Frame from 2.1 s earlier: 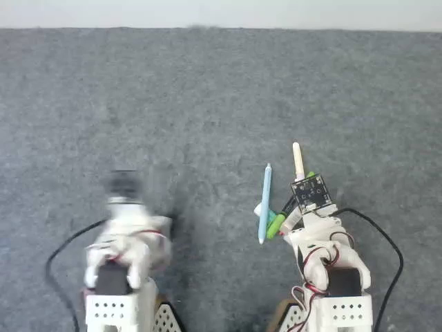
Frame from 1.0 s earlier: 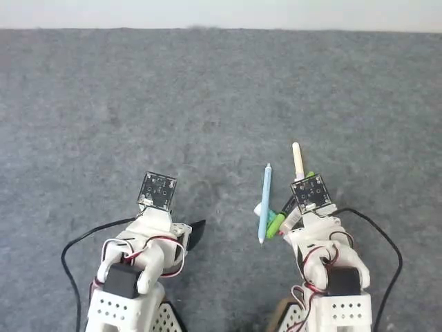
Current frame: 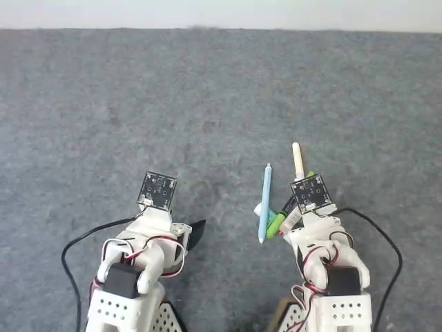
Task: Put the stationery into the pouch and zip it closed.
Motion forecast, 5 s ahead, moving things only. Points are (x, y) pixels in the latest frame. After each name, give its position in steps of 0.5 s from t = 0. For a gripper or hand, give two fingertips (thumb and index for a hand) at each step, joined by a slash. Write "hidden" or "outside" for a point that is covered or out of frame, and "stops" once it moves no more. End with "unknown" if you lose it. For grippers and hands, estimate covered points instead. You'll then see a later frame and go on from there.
blue-trimmed mesh zipper pouch: hidden hidden (202, 151) (223, 155) stops
cream and white pen: (301, 183) (301, 183) (301, 183) (301, 182) (302, 180) (303, 179) (305, 177) (318, 174) stops
light blue pen: (265, 203) (265, 203) (265, 203) (269, 203) (276, 203) (276, 203) (276, 203) (276, 203) (276, 203) (278, 203) (286, 204)
left gripper: (166, 207)/(205, 220) (166, 207)/(205, 220) (166, 207)/(205, 220) (166, 207)/(205, 220) (166, 207)/(205, 220) (166, 207)/(205, 220) (166, 207)/(205, 220) (148, 206)/(187, 213) (78, 201)/(114, 183) stops
right gripper: (307, 210)/(300, 212) (307, 210)/(300, 212) (307, 210)/(300, 212) (307, 210)/(300, 212) (307, 210)/(300, 212) (307, 209)/(299, 211) (306, 208)/(298, 210) (295, 203)/(284, 210) (263, 199)/(246, 214) (253, 208)/(235, 227) (254, 206)/(245, 216)
human hand: outside outside (213, 194)/(165, 153) (258, 217)/(220, 162) outside outside outside outside outside outside outside

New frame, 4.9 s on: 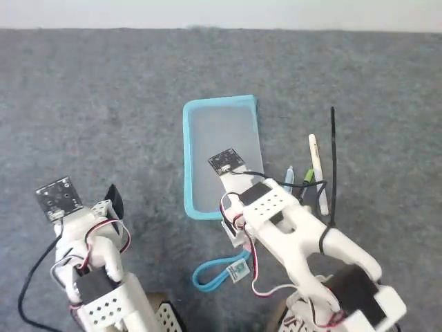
blue-trimmed mesh zipper pouch: (224, 158) (223, 151) (230, 128) (246, 121) (228, 122) (193, 140) (195, 146) (188, 156) (196, 158) (196, 151) (194, 146)
left gripper: (77, 201)/(113, 184) (75, 202)/(110, 185) (71, 205)/(106, 189) (98, 196)/(136, 192) (107, 189)/(147, 187) (96, 187)/(136, 181) (111, 184)/(151, 181) (146, 181)/(188, 188) (111, 173)/(143, 167) (111, 172)/(146, 171) (118, 166)/(162, 168)
right gripper: (253, 206)/(243, 218) (261, 194)/(255, 199) (280, 143)/(275, 147) (297, 103)/(292, 108) (244, 110)/(239, 116) (176, 167)/(172, 173) (200, 186)/(196, 193) (211, 185)/(207, 192) (245, 175)/(240, 180) (248, 170)/(243, 176) (232, 163)/(226, 169)

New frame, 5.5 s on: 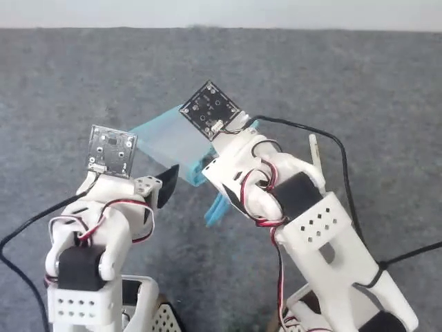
blue-trimmed mesh zipper pouch: (191, 140) (192, 140) (195, 138) (192, 141) (188, 136) (224, 140) (274, 185) (278, 201) (246, 171) (191, 142) (180, 137)
left gripper: (126, 160)/(179, 165) (126, 161)/(187, 170) (151, 164)/(210, 179) (140, 158)/(200, 167) (126, 154)/(186, 158) (127, 154)/(185, 158) (153, 166)/(202, 178) (173, 174)/(190, 180) (178, 175)/(186, 178) (138, 160)/(145, 164) (128, 156)/(135, 160)
right gripper: (215, 156)/(210, 162) (216, 156)/(211, 162) (218, 158)/(213, 163) (213, 169)/(207, 174) (222, 174)/(217, 179) (222, 185)/(217, 191) (216, 207)/(211, 213) (210, 224)/(206, 230) (214, 231)/(210, 240) (202, 208)/(197, 219) (188, 200)/(182, 211)

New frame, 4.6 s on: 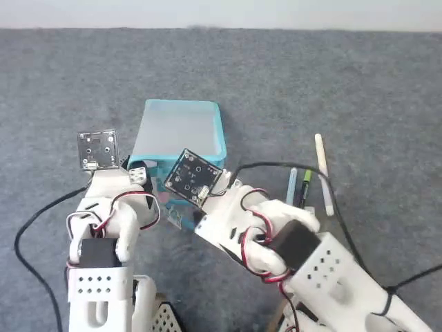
blue-trimmed mesh zipper pouch: (180, 137) (180, 137) (169, 134) (182, 130) (188, 127) (189, 125) (188, 126) (185, 128) (178, 130) (179, 132) (180, 133)
left gripper: (128, 156)/(135, 160) (128, 156)/(135, 160) (117, 148)/(125, 152) (133, 138)/(142, 139) (139, 134)/(147, 135) (138, 131)/(146, 131) (136, 128)/(145, 128) (132, 128)/(140, 128) (124, 129)/(133, 129) stops
right gripper: (199, 202)/(193, 213) (185, 200)/(179, 210) (183, 200)/(177, 211) (200, 176)/(189, 186) (193, 161)/(172, 183) (188, 157)/(164, 182) (186, 153)/(163, 177) (184, 147)/(161, 171) (167, 150)/(147, 173) (158, 157)/(150, 168) (166, 152)/(161, 155)

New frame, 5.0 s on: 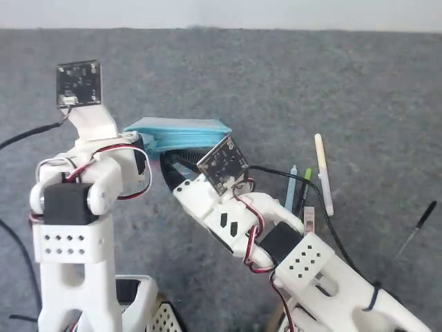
blue-trimmed mesh zipper pouch: (180, 133) (179, 132) (179, 127) (189, 121) (186, 120) (187, 127) (190, 132) (204, 131) (199, 128) (194, 127) (190, 126)
left gripper: (124, 131)/(134, 131) (125, 129)/(135, 130) (126, 123)/(136, 125) (131, 113)/(140, 118) (127, 112)/(137, 117) (129, 117)/(138, 122) (135, 125)/(144, 129) (156, 144)/(164, 146) (150, 146)/(159, 148) (144, 146)/(153, 148) (141, 147)/(150, 148)
right gripper: (166, 152)/(161, 155) (169, 158)/(151, 180) (168, 157)/(146, 188) (170, 156)/(147, 190) (168, 151)/(142, 183) (163, 163)/(147, 185) (173, 174)/(166, 187) (243, 185)/(237, 190) (252, 187)/(245, 192) (256, 186)/(248, 194) (271, 184)/(259, 191)

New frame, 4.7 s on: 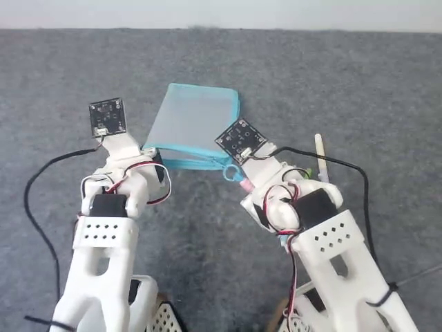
blue-trimmed mesh zipper pouch: (193, 127) (188, 125) (183, 123) (179, 122) (180, 121) (184, 119) (189, 116) stops
cream and white pen: (324, 174) hidden hidden hidden (324, 173) (327, 170) hidden hidden (317, 183) (324, 179) (279, 166)
light blue pen: (289, 205) (289, 205) (289, 205) (290, 205) (290, 205) (289, 206) (291, 209) (291, 210) stops
pink pencil lead case: hidden hidden hidden (309, 226) (308, 226) (307, 225) (310, 225) (306, 218) (303, 211) (301, 211) hidden
left gripper: (143, 146)/(153, 148) (139, 147)/(149, 148) (135, 149)/(145, 149) (132, 150)/(142, 149) (133, 150)/(143, 149) (140, 149)/(149, 150) (145, 142)/(154, 145) stops
right gripper: (257, 187)/(247, 195) (280, 182)/(267, 188) (303, 177)/(288, 181) (324, 175)/(306, 177) (334, 179)/(318, 181) (329, 173)/(320, 175) (316, 185)/(302, 189) (319, 188)/(305, 190) (323, 191)/(309, 192) (329, 185)/(320, 187) (289, 178)/(282, 183)

